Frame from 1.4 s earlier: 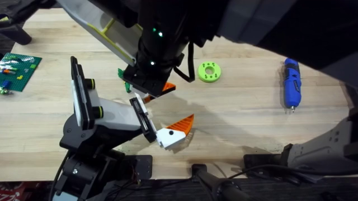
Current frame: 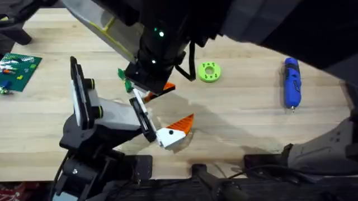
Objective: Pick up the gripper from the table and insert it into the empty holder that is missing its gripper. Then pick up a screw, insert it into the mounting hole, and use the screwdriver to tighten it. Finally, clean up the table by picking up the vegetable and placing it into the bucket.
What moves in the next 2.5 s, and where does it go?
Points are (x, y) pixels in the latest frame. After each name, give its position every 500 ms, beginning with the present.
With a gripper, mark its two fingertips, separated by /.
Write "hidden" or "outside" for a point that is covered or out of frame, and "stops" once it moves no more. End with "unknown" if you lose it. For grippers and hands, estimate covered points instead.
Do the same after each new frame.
right gripper: (140, 88)/(153, 83) (140, 89)/(153, 83) (141, 89)/(153, 83) (142, 90)/(154, 84) (144, 93)/(156, 87) (145, 94)/(157, 88)

